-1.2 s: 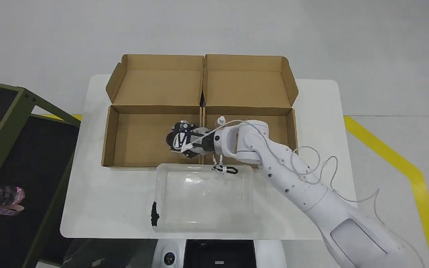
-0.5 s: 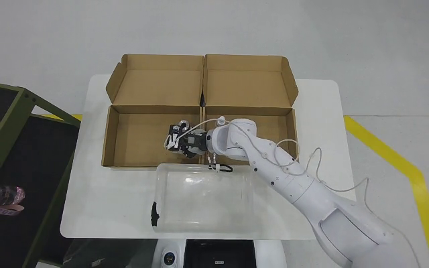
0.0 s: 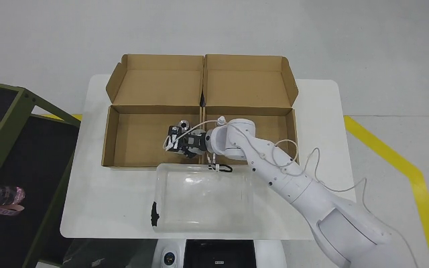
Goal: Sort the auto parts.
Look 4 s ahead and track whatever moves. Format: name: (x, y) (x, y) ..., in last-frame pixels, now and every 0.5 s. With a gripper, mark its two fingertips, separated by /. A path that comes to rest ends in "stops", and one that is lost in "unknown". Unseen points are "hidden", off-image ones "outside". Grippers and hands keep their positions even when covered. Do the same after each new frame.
robot's right gripper: (175, 152)/(178, 134) (169, 154)/(173, 125) (167, 153)/(173, 117) (193, 155)/(208, 115) (238, 149)/(265, 114) (271, 149)/(311, 120) (288, 149)/(332, 125) stops

